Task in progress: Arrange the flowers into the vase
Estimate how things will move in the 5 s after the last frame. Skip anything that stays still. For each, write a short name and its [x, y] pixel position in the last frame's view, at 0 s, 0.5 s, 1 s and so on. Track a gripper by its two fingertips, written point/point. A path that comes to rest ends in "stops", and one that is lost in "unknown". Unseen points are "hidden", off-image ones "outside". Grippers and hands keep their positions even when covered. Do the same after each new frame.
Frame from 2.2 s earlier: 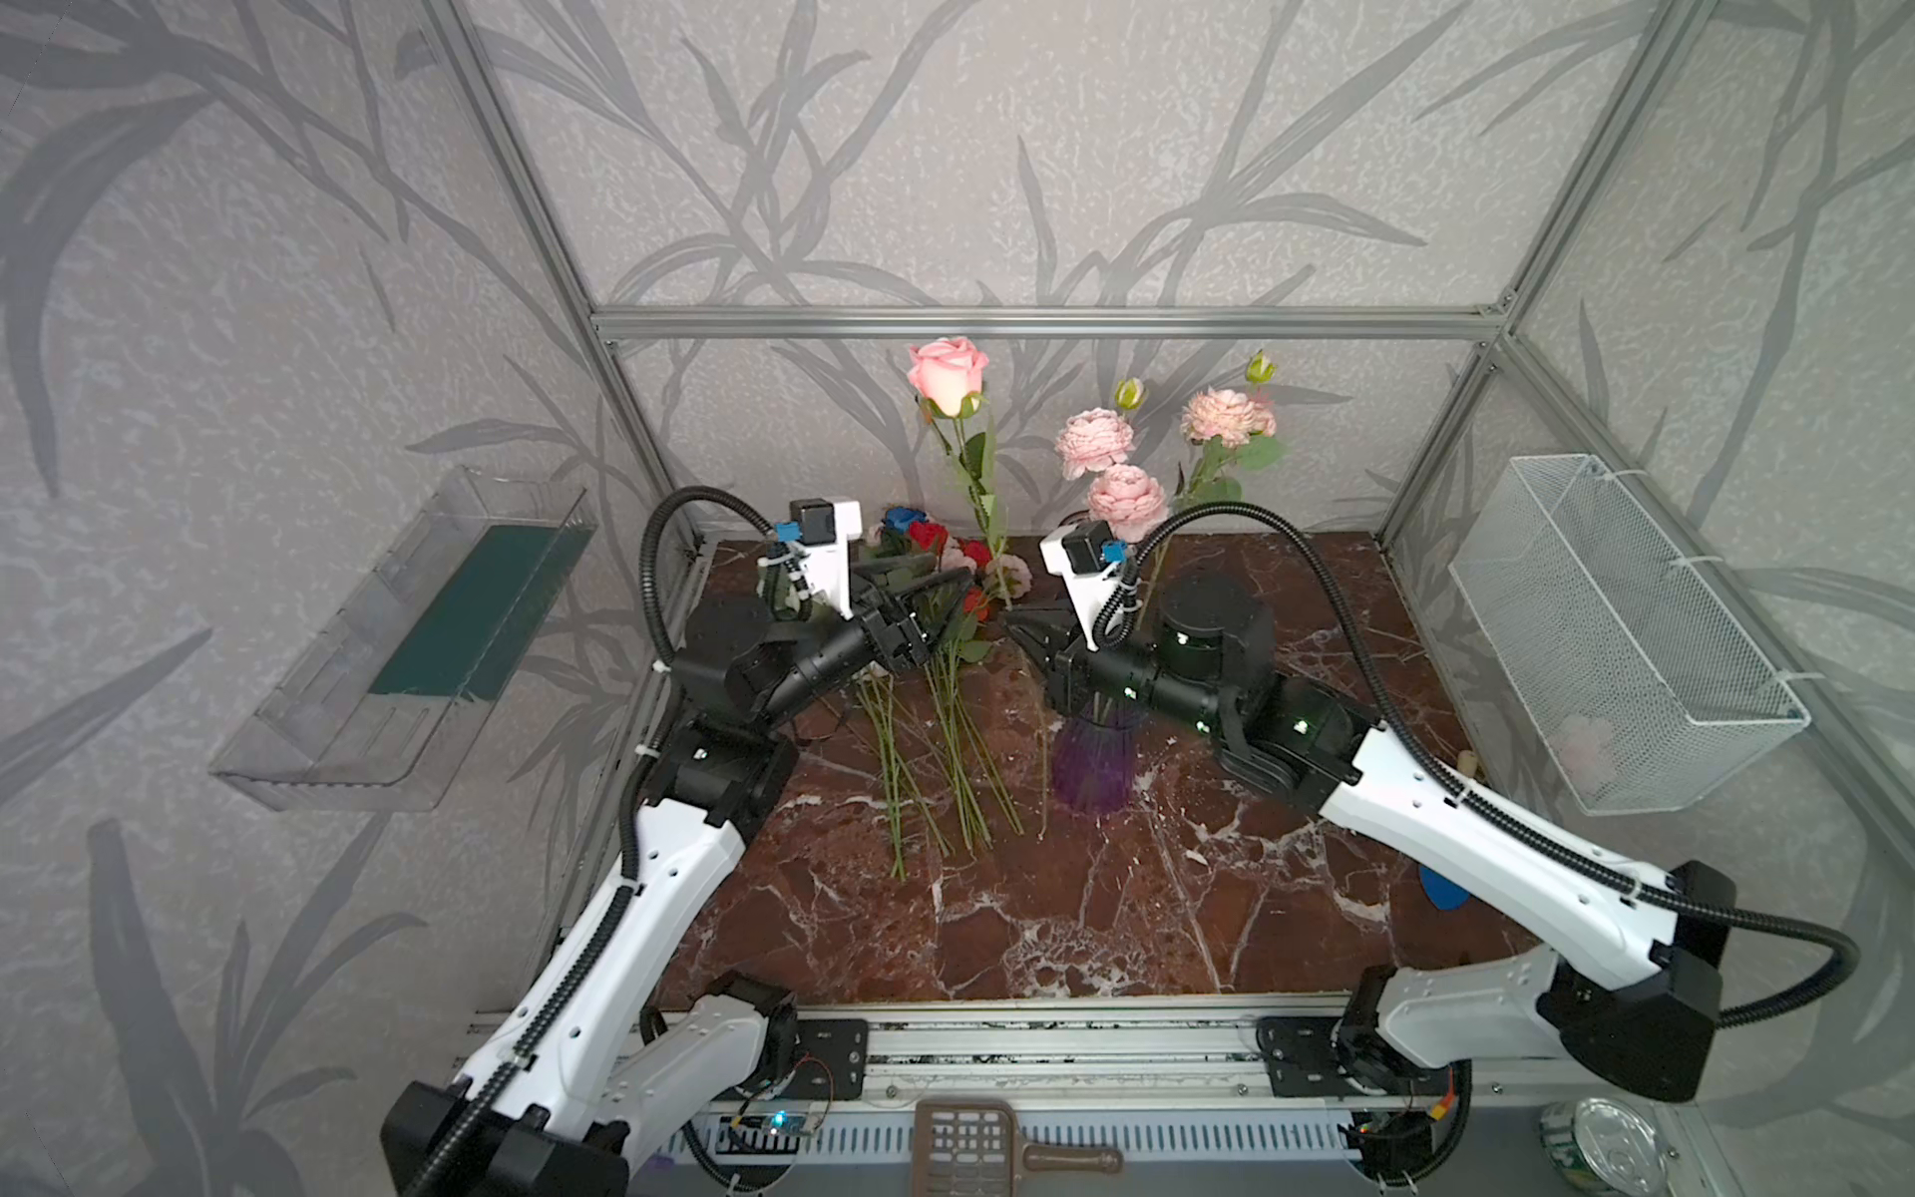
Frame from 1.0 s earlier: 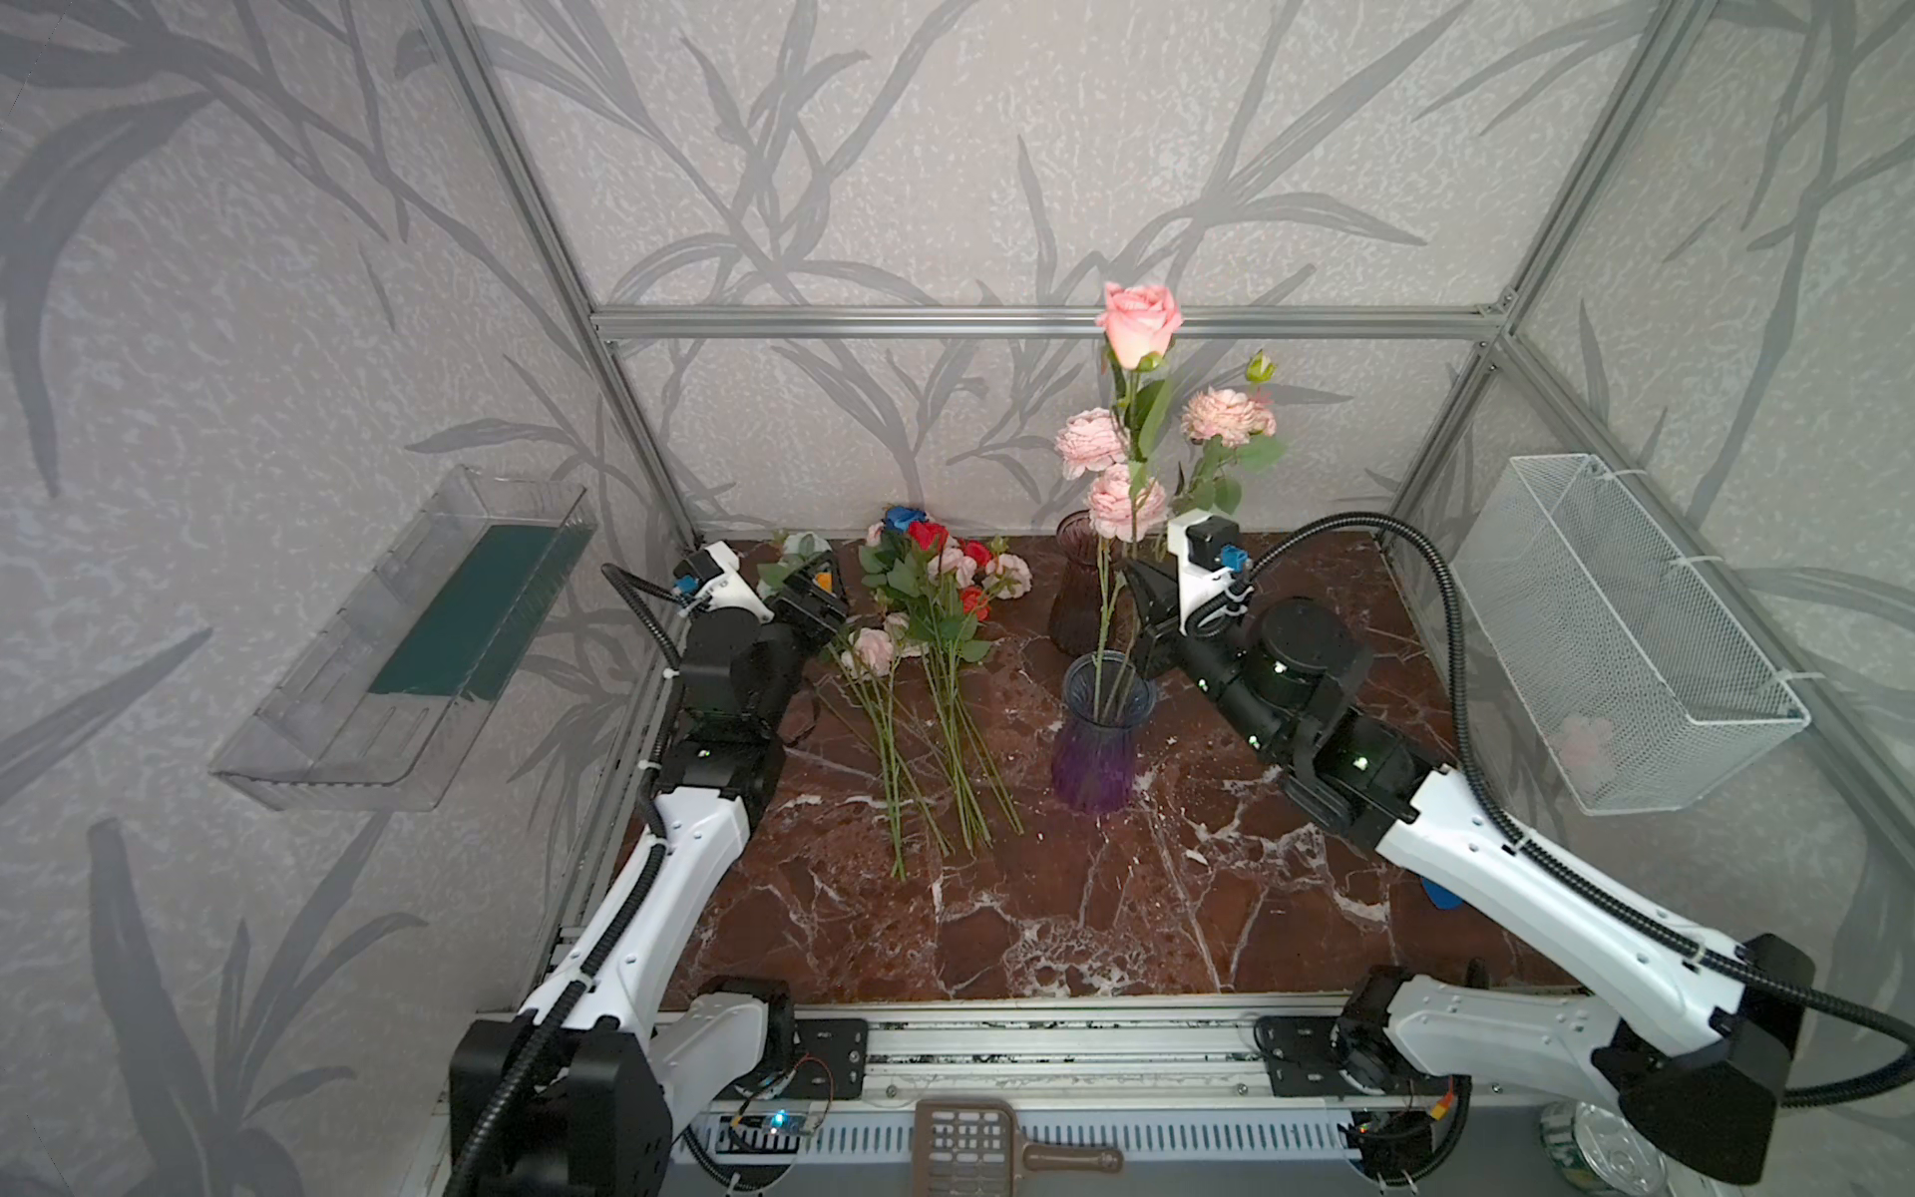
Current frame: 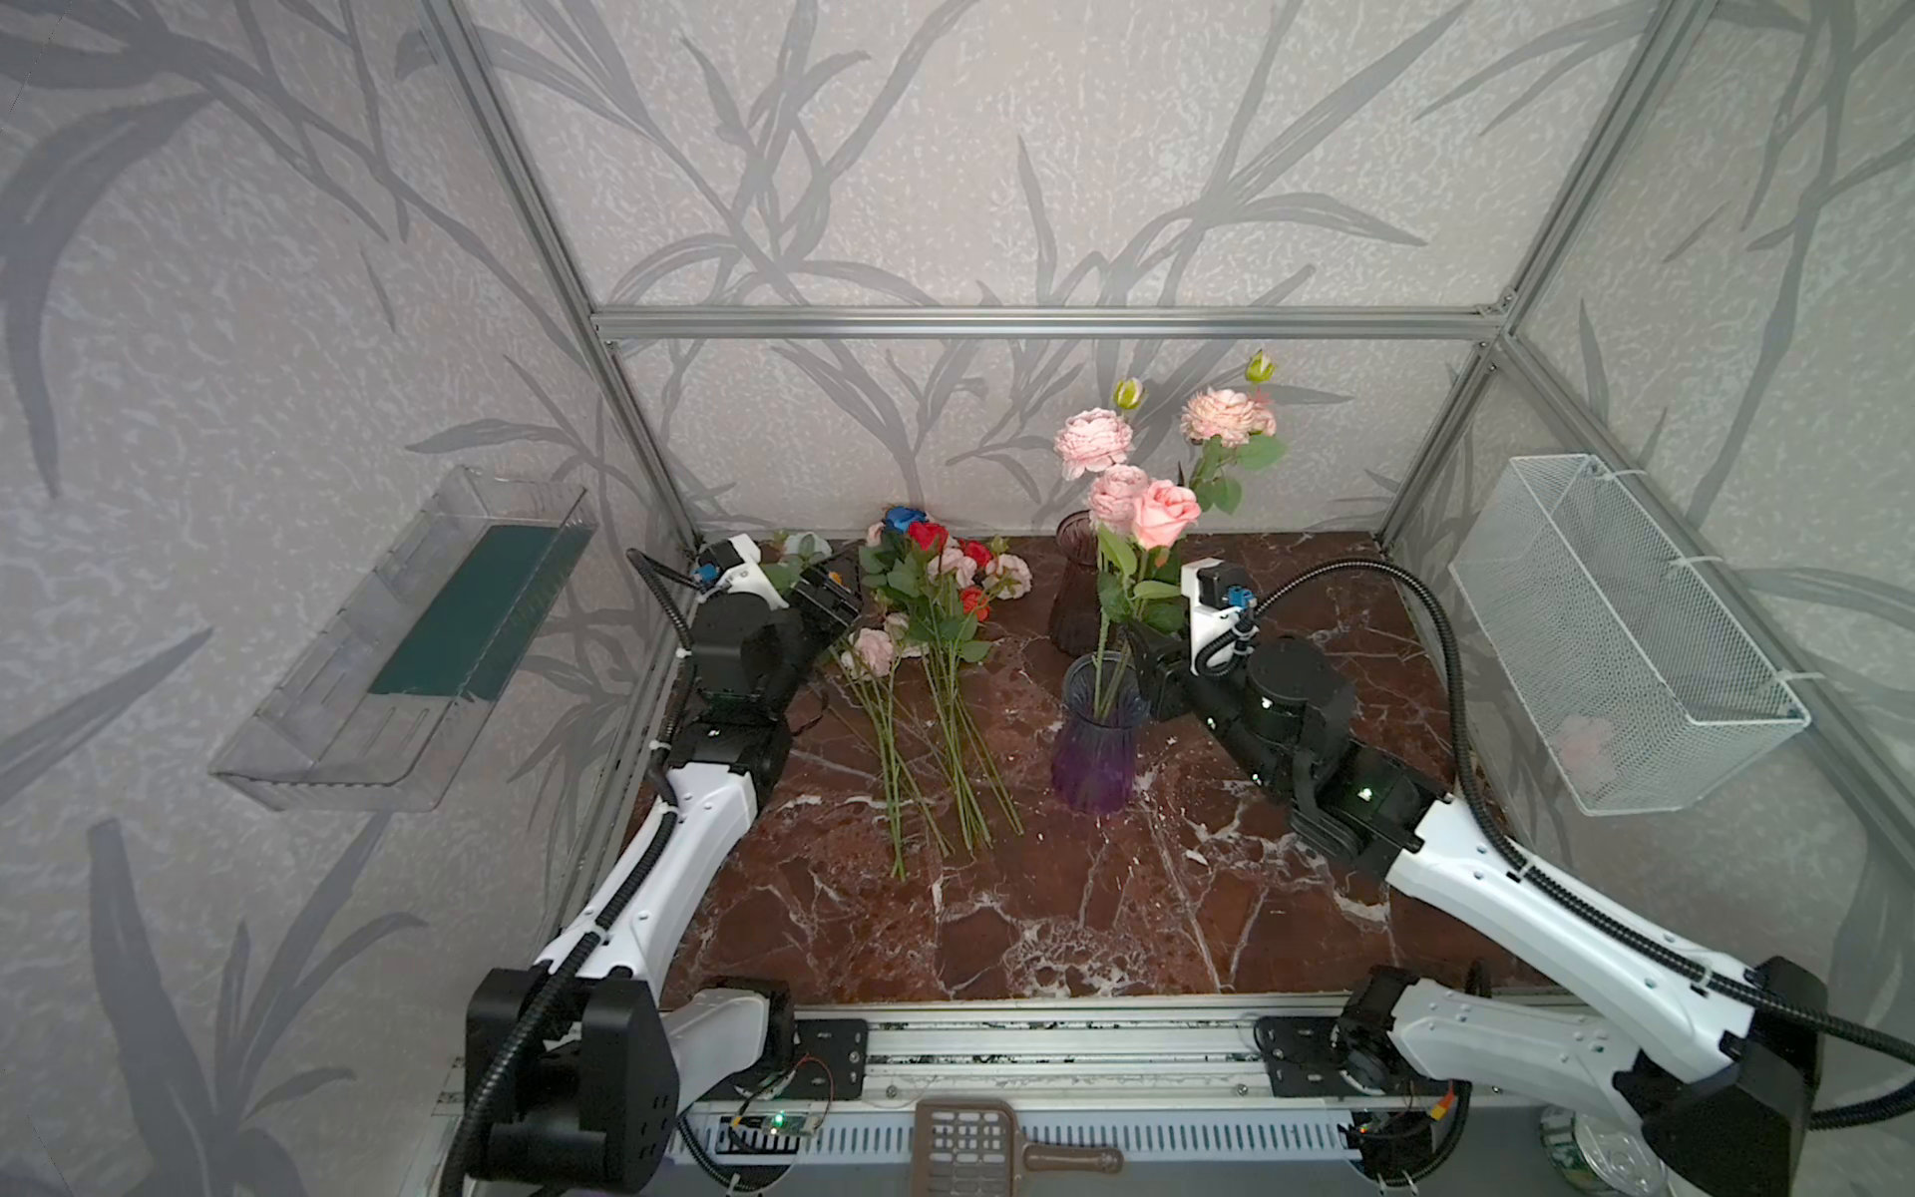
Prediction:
pink rose: [1134, 604] [1157, 602] [1180, 588] [1197, 593] stops
white rose: [868, 706] [868, 706] [868, 706] [868, 706] [868, 706] [868, 705] [868, 702] [868, 682] [868, 651] [868, 600] [893, 457]
robot's left gripper: [827, 582]/[853, 556] [837, 583]/[863, 556] [840, 583]/[865, 557] [858, 586]/[883, 567] [863, 699]/[886, 684] [872, 700]/[889, 690] [885, 705]/[898, 698] [891, 699]/[892, 699] [889, 656]/[891, 656] [892, 628]/[892, 628] [942, 535]/[942, 535]
robot's right gripper: [1129, 619]/[1168, 607] [1150, 620]/[1196, 611] [1173, 641]/[1221, 632] [1193, 673]/[1246, 654] [1181, 721]/[1200, 713] [1169, 730]/[1185, 723] [1174, 727]/[1187, 723] [1175, 730]/[1186, 726] [1173, 729]/[1184, 726] [1173, 728]/[1185, 724] [1142, 686]/[1160, 676]

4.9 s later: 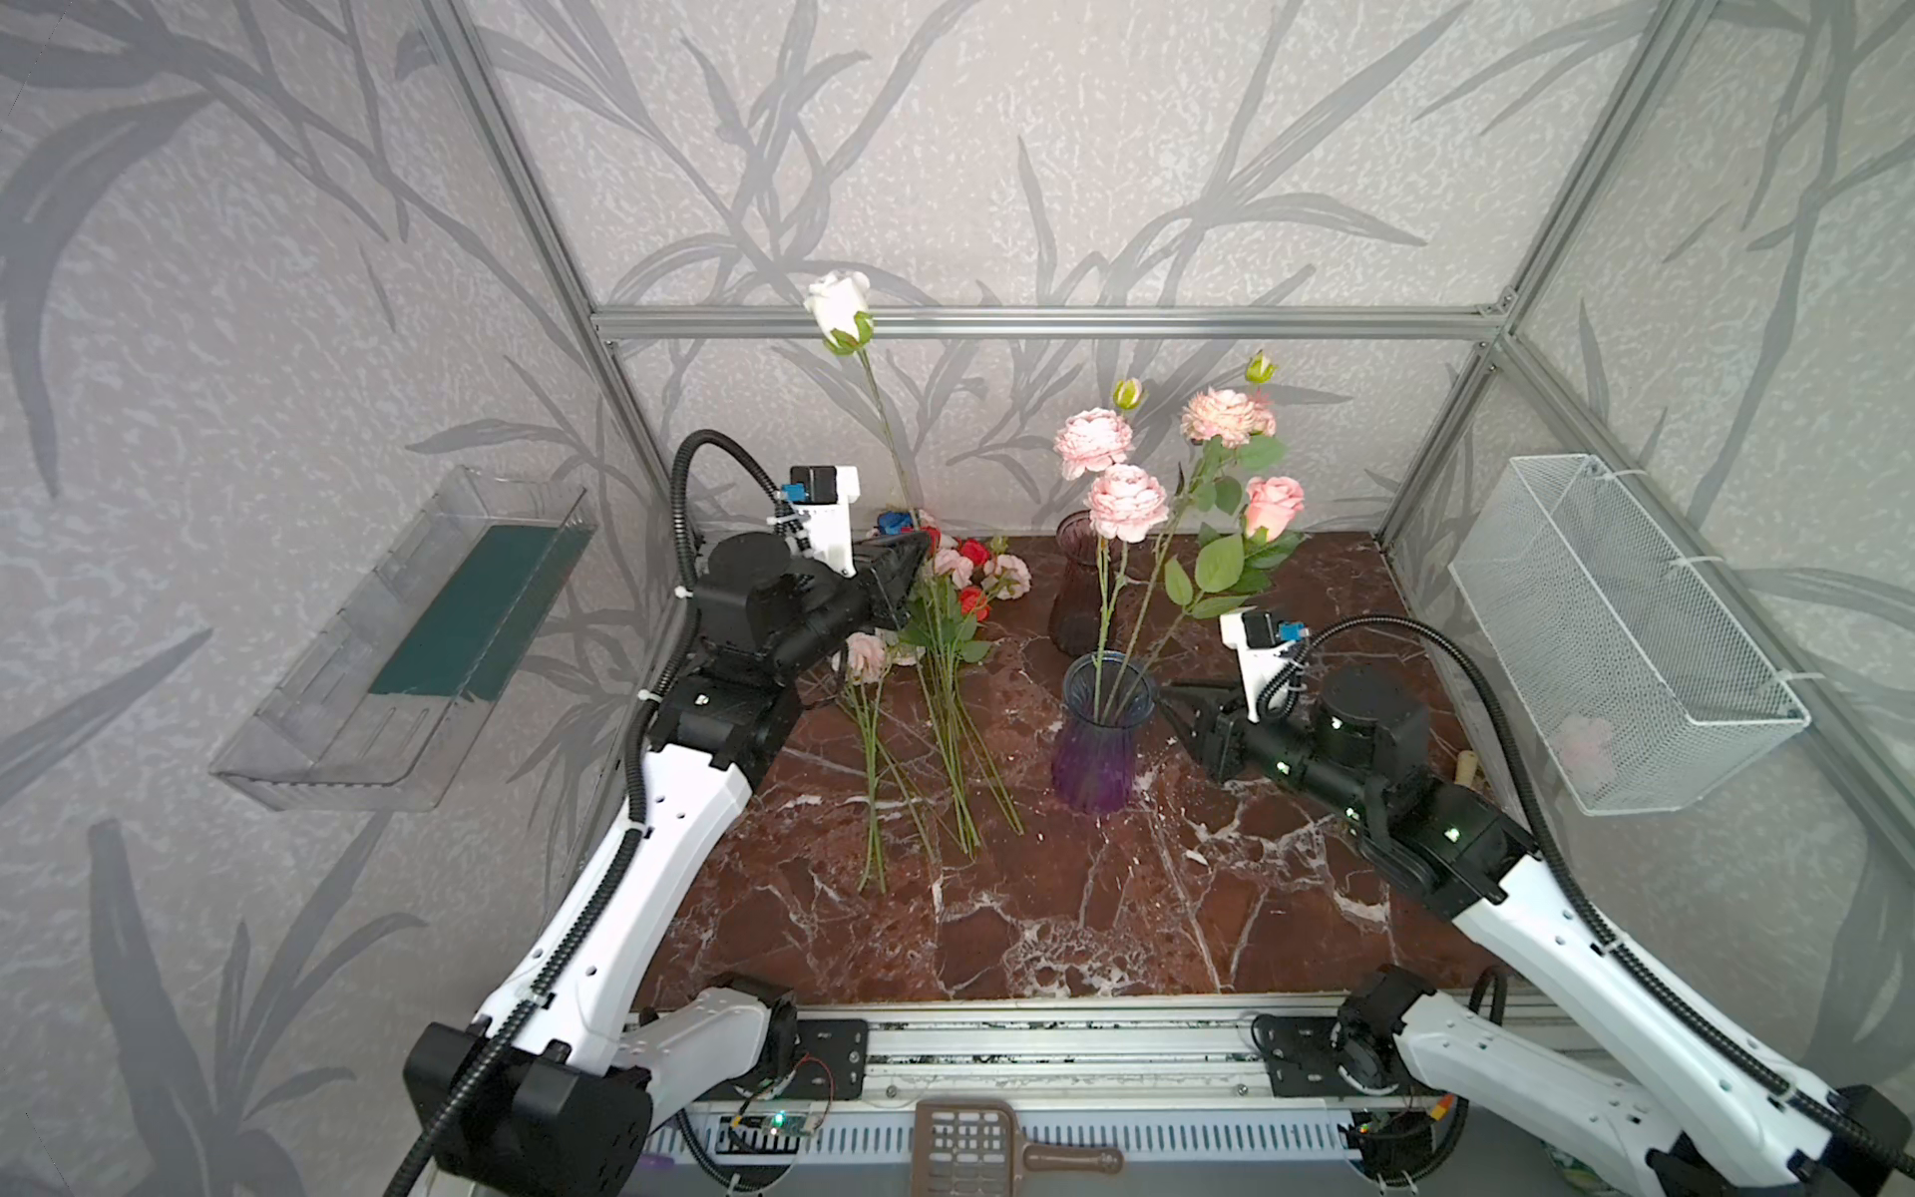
white rose: [889, 455] [920, 470] [946, 479] [954, 479] [1118, 432] [1146, 459] [1096, 554] [1048, 623] [1022, 636] stops
robot's left gripper: [929, 540]/[929, 540] [984, 578]/[984, 578] [991, 579]/[991, 579] [988, 575]/[1009, 588] [843, 580]/[894, 568] [824, 592]/[875, 572] [825, 592]/[874, 572] [831, 596]/[880, 575] [806, 607]/[851, 579] [835, 648]/[861, 626] [911, 665]/[940, 656]
robot's right gripper: [1152, 694]/[1169, 686] [1030, 663]/[1055, 639] [983, 638]/[1005, 621] [988, 624]/[989, 623] [1098, 588]/[1099, 587] [1135, 570]/[1136, 570] [1114, 641]/[1124, 638] [1130, 646]/[1142, 641] [1150, 642]/[1164, 636] [1166, 663]/[1182, 657] [1174, 687]/[1192, 680]

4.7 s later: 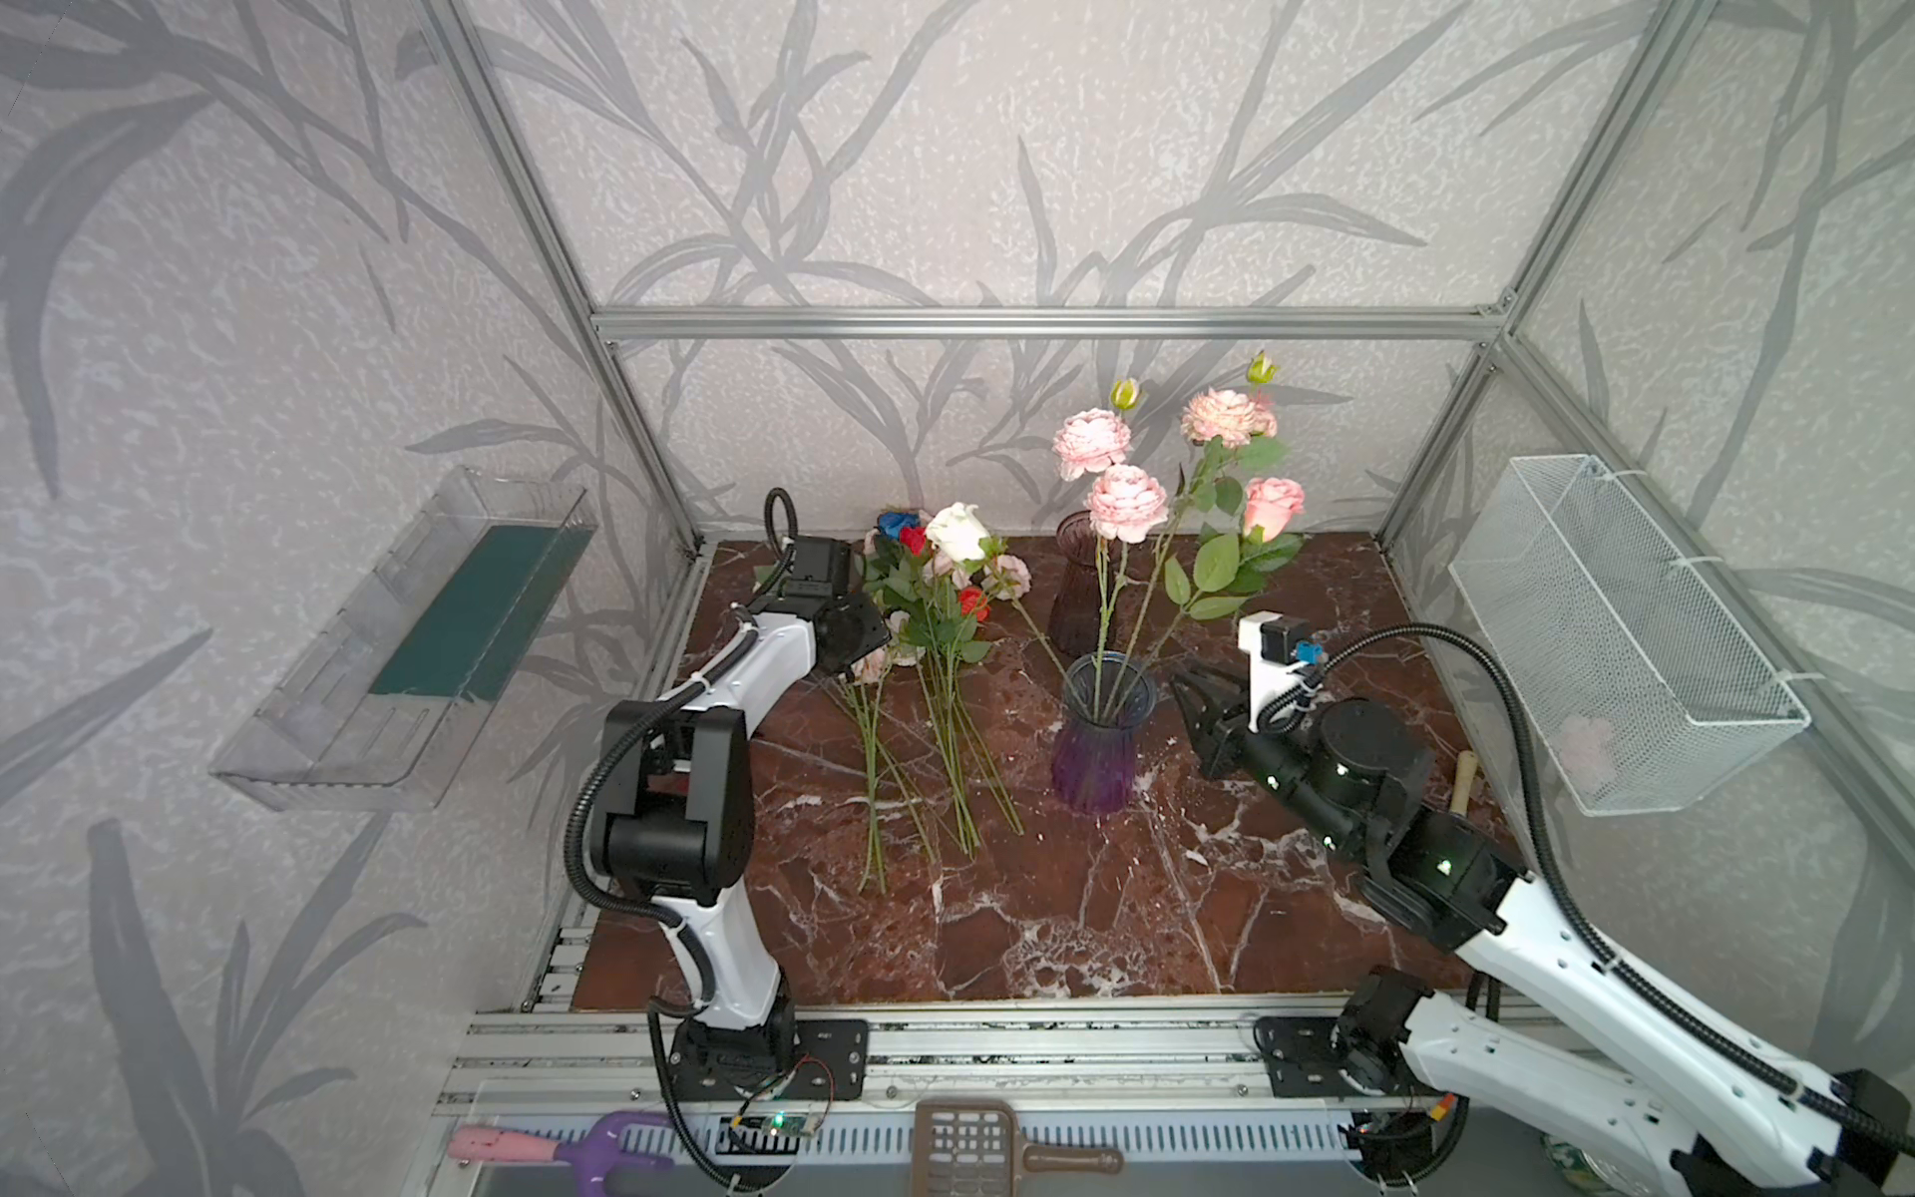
red rose: [937, 661] [937, 661] [935, 656] [918, 613] [863, 514] [855, 465] [900, 470] [908, 467] [939, 452] [1059, 420] [1151, 421]
robot's left gripper: [859, 646]/[884, 630] [928, 667]/[952, 660] [947, 667]/[951, 666] [946, 634]/[946, 633] [880, 562]/[880, 562] [912, 561]/[912, 561] [958, 582]/[958, 582] [966, 584]/[966, 584] [924, 571]/[960, 608] [725, 592]/[776, 567] [712, 609]/[759, 574]
robot's right gripper: [1172, 671]/[1189, 664] [1174, 689]/[1193, 682] [1181, 692]/[1200, 686] [1185, 696]/[1204, 689] [1173, 693]/[1194, 684] [1121, 673]/[1143, 657] [999, 658]/[1022, 631] [955, 626]/[959, 621] [970, 624]/[970, 624] [1090, 551]/[1091, 551] [1126, 552]/[1127, 552]

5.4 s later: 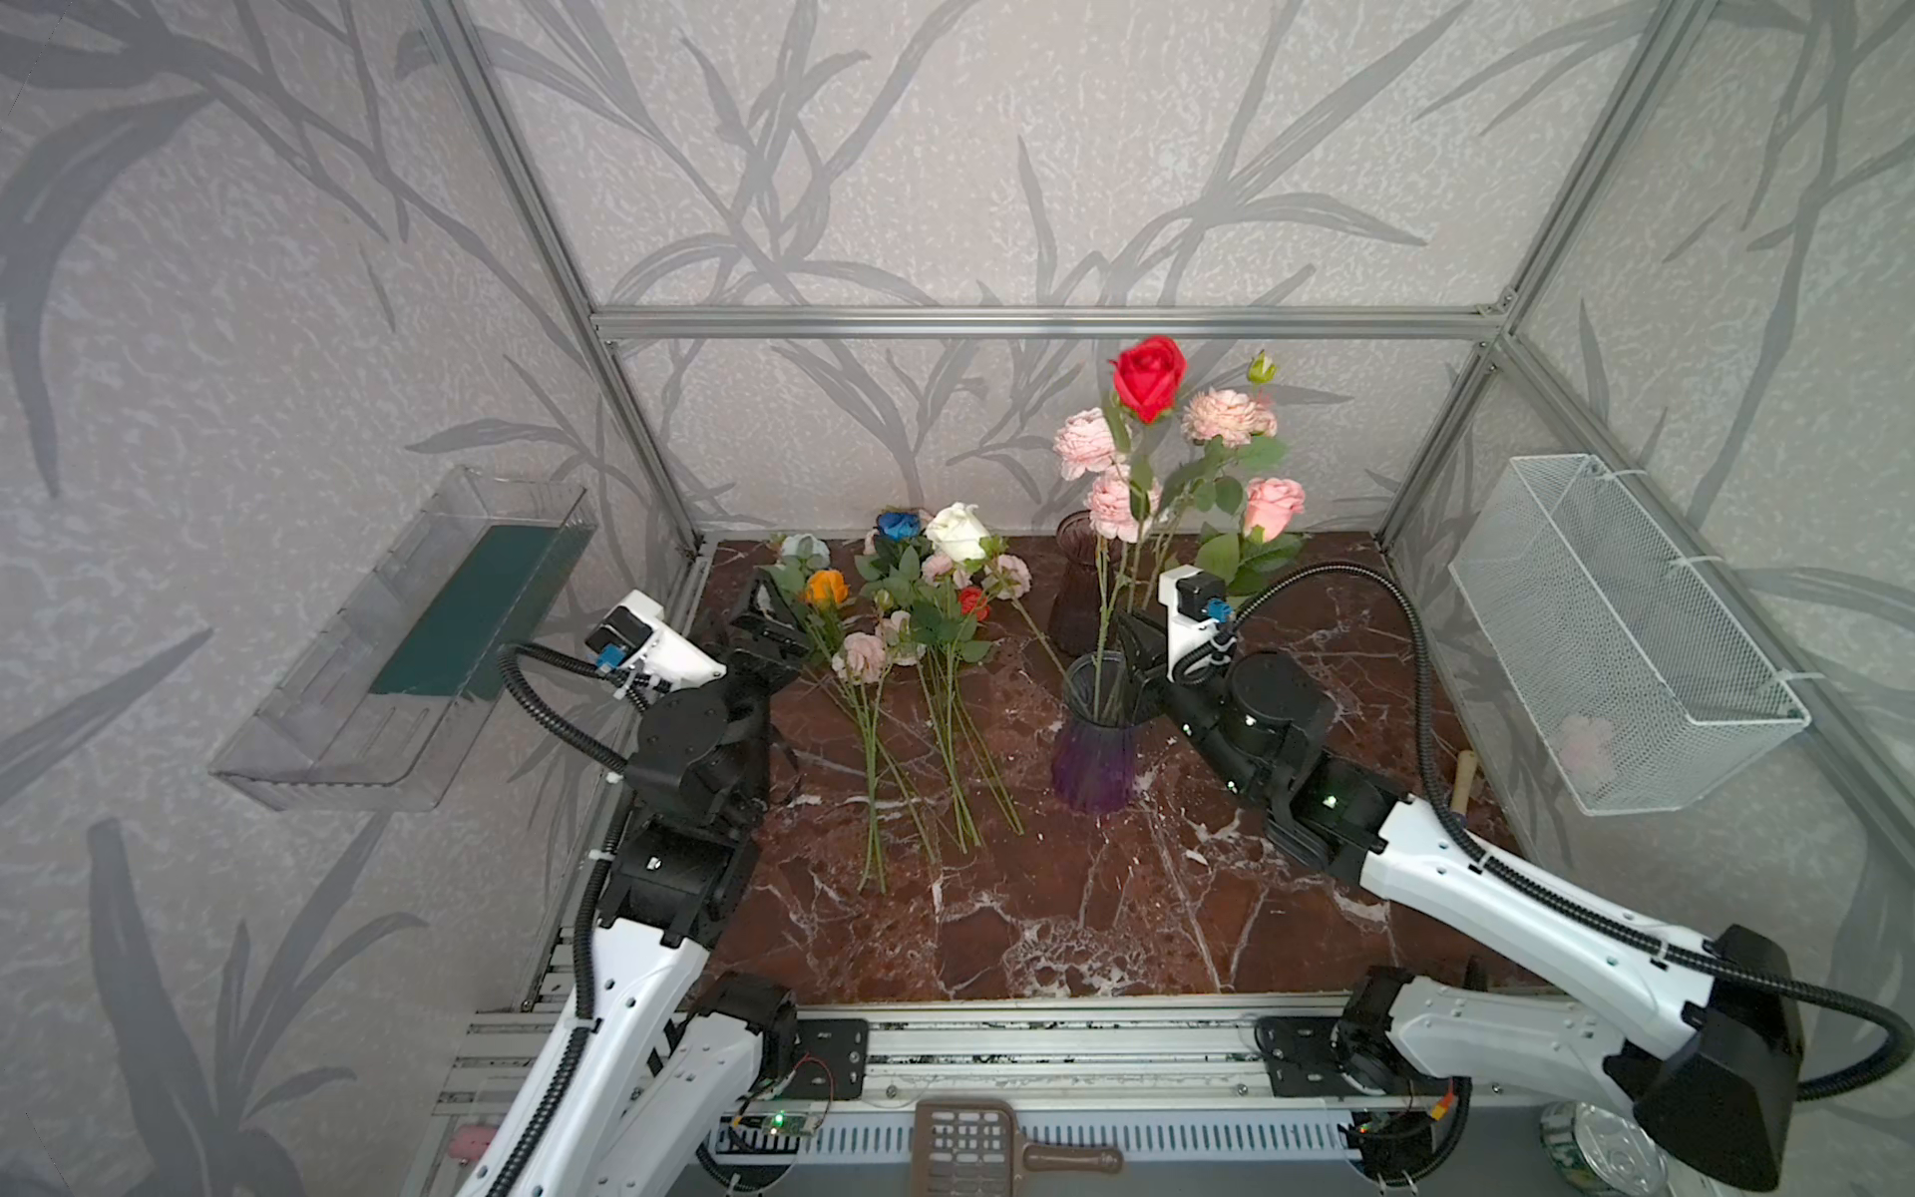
red rose: [1137, 527] [1140, 598] [1125, 597] [1112, 596] stops
robot's left gripper: [718, 609]/[764, 573] [730, 607]/[775, 573] [740, 605]/[785, 572] [755, 601]/[798, 569] [780, 597]/[822, 568] [798, 602]/[840, 573] [850, 621]/[874, 606] [870, 669]/[889, 661] [927, 678]/[945, 676] [949, 694]/[963, 694] [961, 674]/[962, 674]
robot's right gripper: [1117, 613]/[1124, 611] [1113, 629]/[1133, 622] [1082, 607]/[1113, 596] [1065, 646]/[1107, 624] [1093, 663]/[1145, 633] [1157, 718]/[1208, 686] [1192, 731]/[1209, 722] [1178, 728]/[1192, 721] stops

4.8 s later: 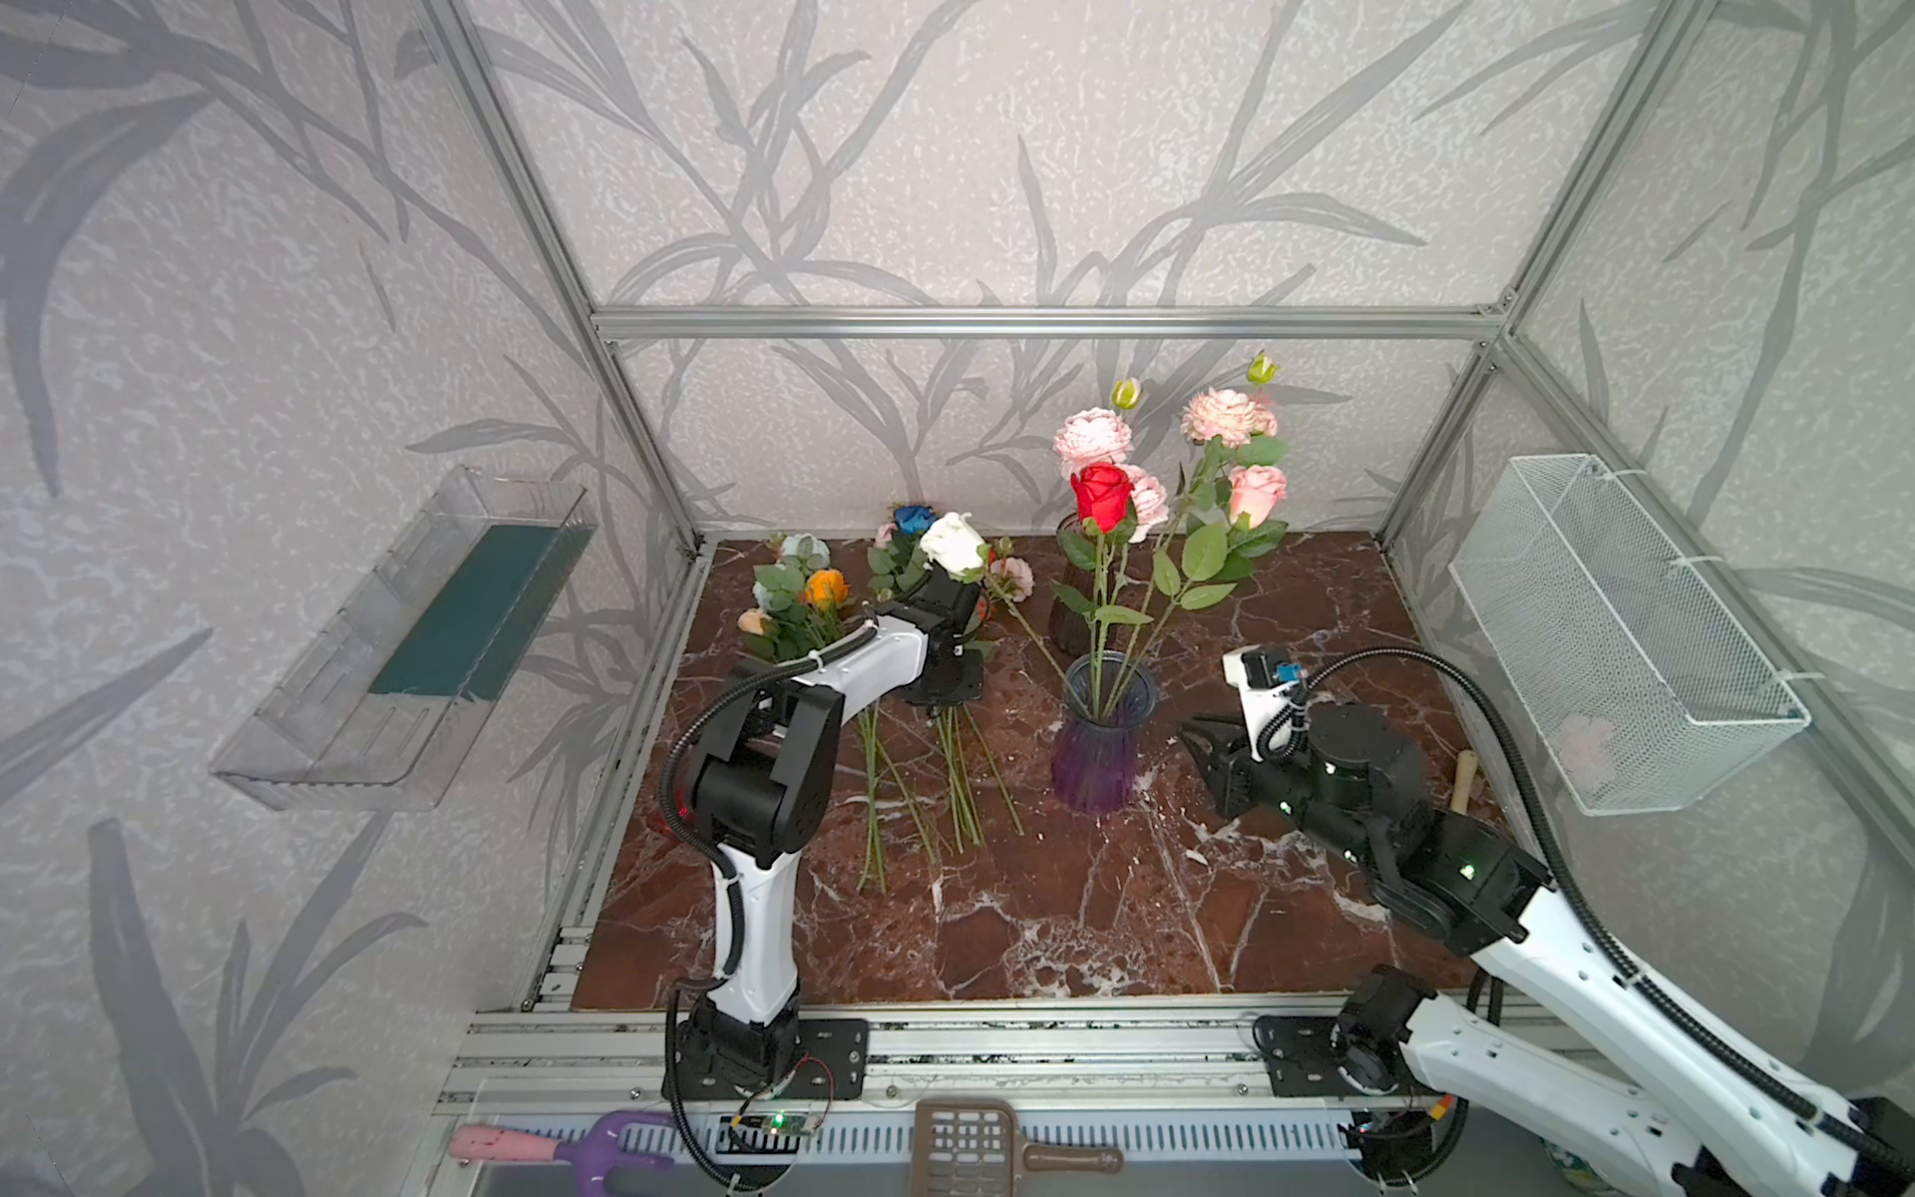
pink peony stem with two blooms and a bud: [969, 655] [956, 605] [881, 537] [838, 440] [875, 391] [916, 396] [936, 404] [955, 404] [1188, 415] [1188, 443] [1188, 473]
robot's left gripper: [958, 694]/[960, 694] [961, 641]/[962, 641] [924, 618]/[925, 618] [822, 545]/[823, 544] [899, 581]/[899, 582] [945, 585]/[946, 586] [951, 589]/[952, 590] [904, 580]/[940, 622] [817, 558]/[868, 575] stops
robot's right gripper: [1179, 723]/[1193, 717] [1179, 723]/[1193, 718] [1183, 724]/[1198, 717] [1169, 701]/[1190, 687] [1087, 710]/[1106, 684] [967, 711]/[988, 673] [922, 661]/[927, 653] [945, 649]/[946, 647] [1099, 591]/[1101, 589] [1125, 573]/[1126, 572] [1120, 602]/[1121, 602]

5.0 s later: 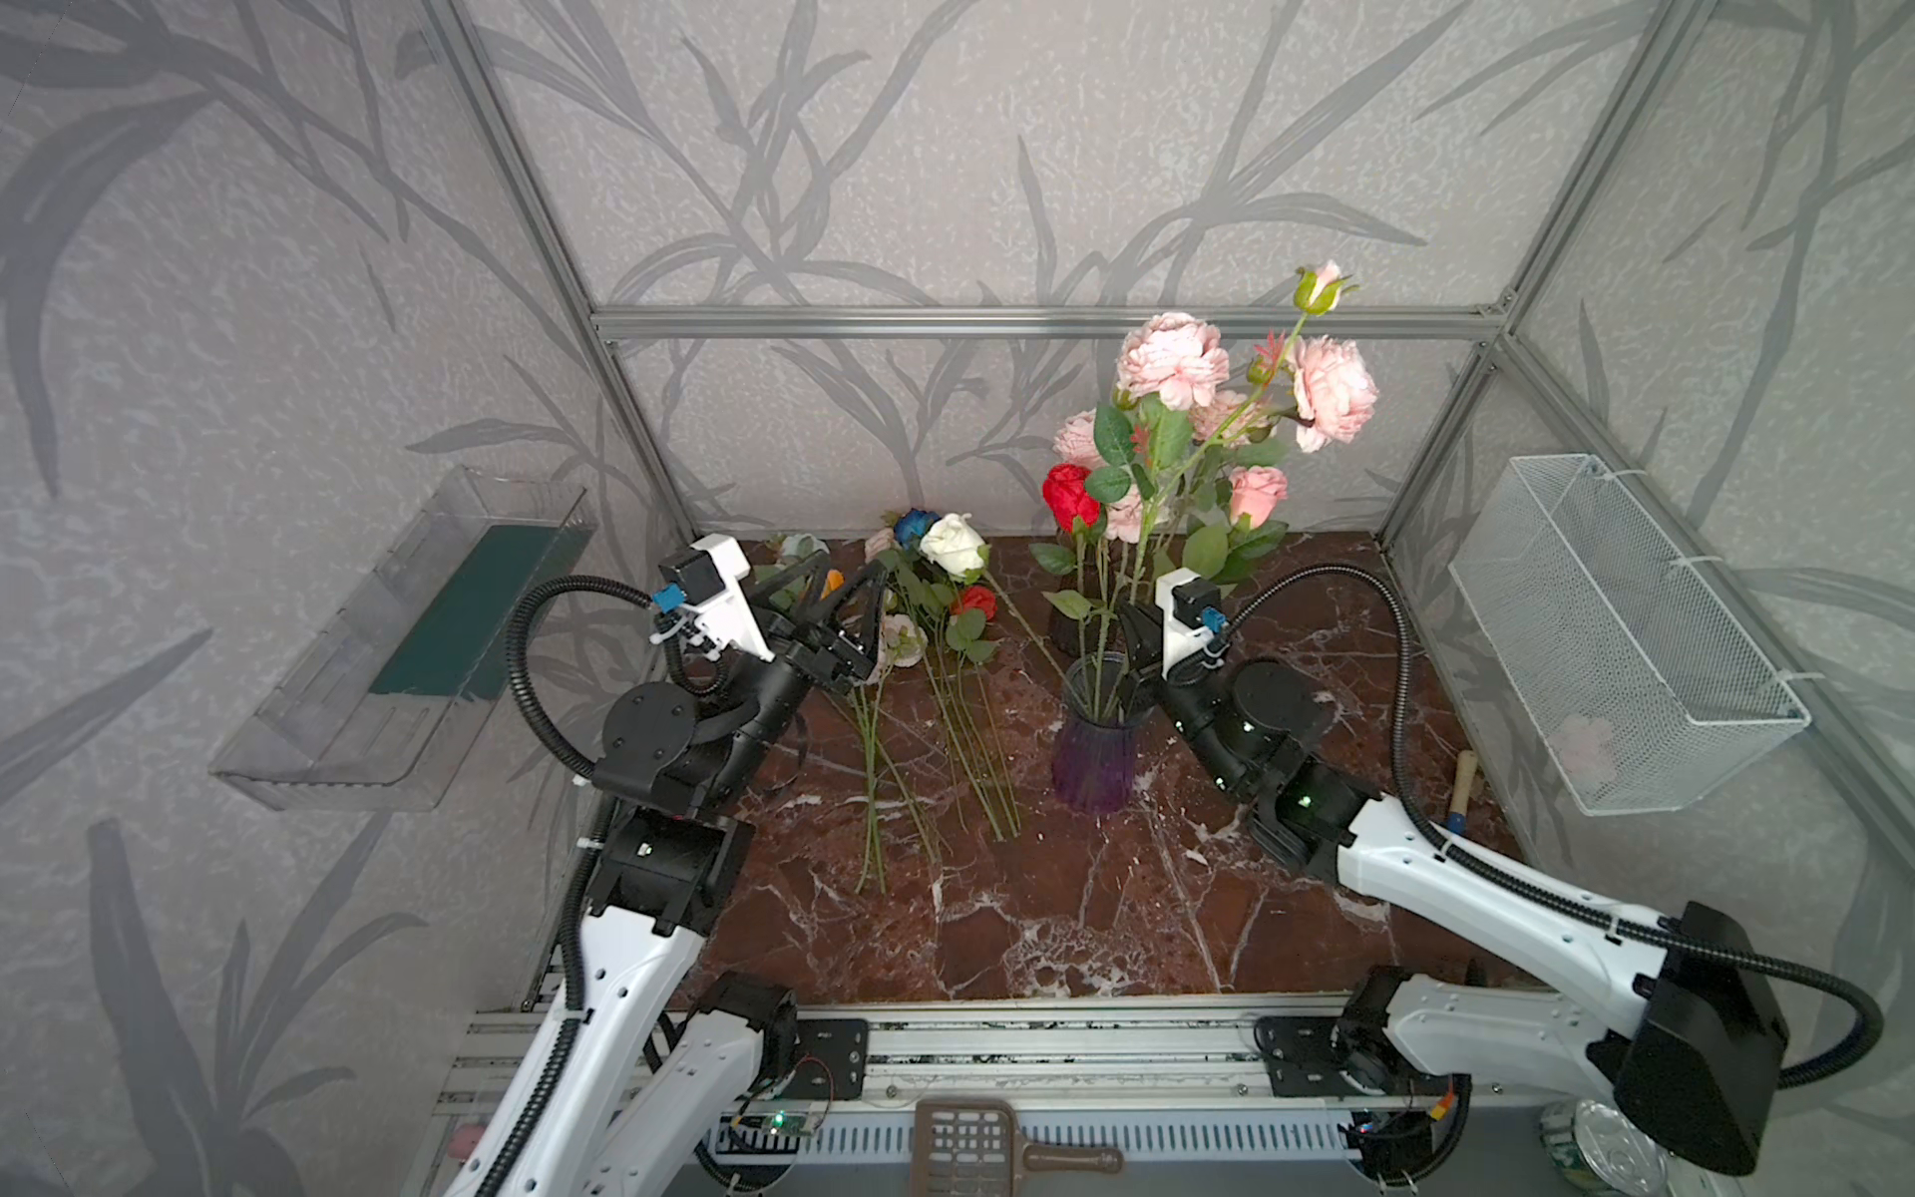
red rose: [1083, 596] [1067, 599] [1051, 602] [1039, 606] stops
pink peony stem with two blooms and a bud: [1188, 470] [1196, 522] [1204, 573] [1203, 598] stops
blue rose: [946, 652] [946, 652] [946, 652] [946, 652] [946, 652] [946, 652] [946, 652] [923, 581] [860, 483] [816, 396] [889, 408]
robot's left gripper: [829, 556]/[879, 567] [834, 556]/[883, 567] [824, 563]/[871, 559] [827, 599]/[870, 575] [890, 618]/[920, 600] [966, 666]/[989, 658] [978, 677]/[988, 673] [983, 658]/[983, 658] [891, 563]/[891, 563] [896, 554]/[896, 554] [949, 578]/[949, 578]
robot's right gripper: [1121, 600]/[1122, 600] [1113, 643]/[1131, 637] [1128, 661]/[1160, 649] [1143, 692]/[1180, 676] [1191, 709]/[1217, 695] [1215, 743]/[1240, 731] [1220, 744]/[1246, 732] [1218, 741]/[1243, 730] [1213, 718]/[1237, 706] [1122, 682]/[1146, 660] [951, 671]/[980, 632]

